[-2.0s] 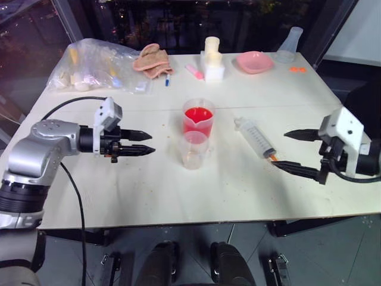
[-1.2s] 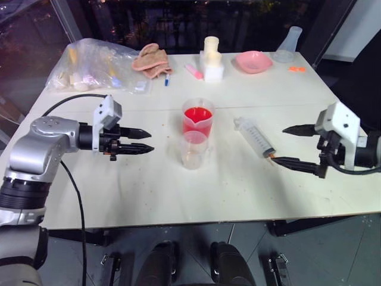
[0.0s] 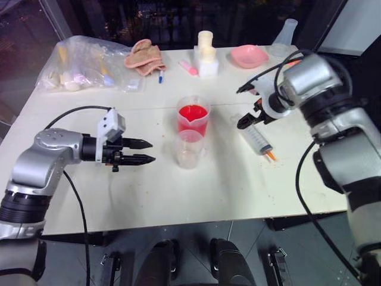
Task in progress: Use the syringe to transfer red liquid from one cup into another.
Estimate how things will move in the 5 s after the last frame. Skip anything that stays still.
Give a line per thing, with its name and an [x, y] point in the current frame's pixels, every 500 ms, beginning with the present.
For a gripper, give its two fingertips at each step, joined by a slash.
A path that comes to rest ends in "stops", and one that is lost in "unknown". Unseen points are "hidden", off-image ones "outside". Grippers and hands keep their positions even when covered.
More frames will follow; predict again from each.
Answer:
clear syringe with orange tip: [254, 136] [251, 135] [248, 133] [248, 133] [253, 79] [224, 33] [189, 71] [181, 89] [180, 93] [181, 95] [181, 97]
left gripper: [153, 145]/[156, 159] [149, 148]/[153, 161] [146, 147]/[151, 160] [146, 145]/[150, 159] [148, 141]/[152, 155] [152, 125]/[157, 138] [155, 115]/[160, 127] [156, 91]/[163, 102] [168, 71]/[175, 83] [176, 69]/[183, 78] [182, 67]/[187, 72]
right gripper: [255, 113]/[238, 126] [250, 122]/[233, 130] [251, 127]/[237, 133] [250, 127]/[238, 132] [257, 73]/[242, 74] [235, 16]/[211, 20] [196, 58]/[176, 63] [187, 81]/[170, 86] [186, 84]/[170, 90] [187, 86]/[171, 92] [187, 88]/[170, 95]

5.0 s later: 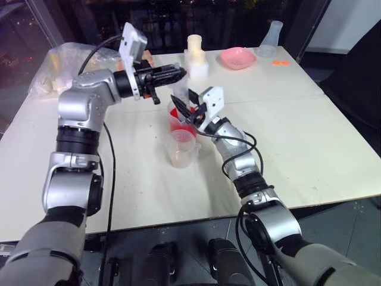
clear syringe with orange tip: [181, 97] [181, 97] [183, 93] [183, 92] [183, 91] [183, 91] [183, 89] [182, 87] [182, 76] [185, 69] [179, 85]
left gripper: [182, 67]/[187, 72] [182, 67]/[188, 72] [186, 60]/[191, 64] [186, 58]/[191, 62] [187, 55]/[192, 59] [187, 53]/[192, 57] [180, 49]/[186, 56] [173, 45]/[180, 56] [145, 50]/[155, 61] [139, 49]/[151, 59] [156, 44]/[164, 54]
right gripper: [187, 88]/[170, 95] [187, 89]/[170, 95] [190, 84]/[173, 89] [190, 85]/[173, 90] [190, 87]/[173, 91] [190, 88]/[173, 92] [189, 86]/[173, 91] [189, 84]/[172, 89] [190, 73]/[172, 79] [194, 65]/[173, 72] [188, 81]/[166, 89]

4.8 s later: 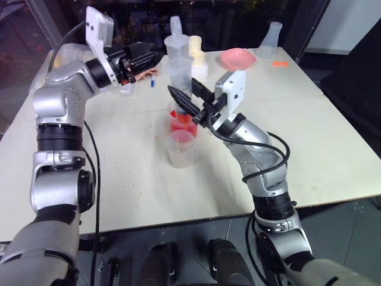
clear syringe with orange tip: [180, 80] [177, 92] [176, 99] [174, 101] [176, 102] [180, 103] [179, 106] [180, 109] [185, 107] [202, 89] [220, 71]
left gripper: [154, 44]/[164, 54] [159, 45]/[165, 55] [156, 44]/[160, 52] [158, 46]/[162, 55] [168, 50]/[172, 58] [177, 52]/[182, 57] [176, 59]/[181, 64] [177, 66]/[183, 70] [177, 74]/[183, 79] [166, 93]/[171, 99] [155, 113]/[159, 119]
right gripper: [189, 77]/[167, 85] [186, 87]/[165, 95] [183, 93]/[164, 101] [182, 95]/[162, 103] [183, 95]/[164, 104] [186, 95]/[167, 104] [186, 97]/[166, 106] [186, 98]/[167, 107] [191, 95]/[173, 103] [207, 78]/[190, 83] [224, 61]/[208, 63]

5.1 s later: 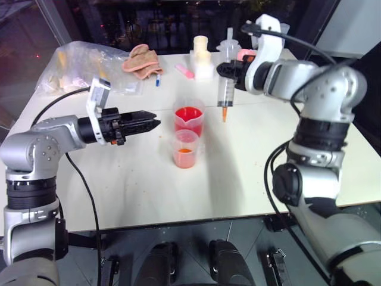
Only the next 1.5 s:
clear syringe with orange tip: [227, 76] [231, 98] [235, 120] [238, 138]
right gripper: [232, 66]/[217, 69] [236, 83]/[221, 88] [239, 100]/[224, 106] [254, 102]/[238, 111]

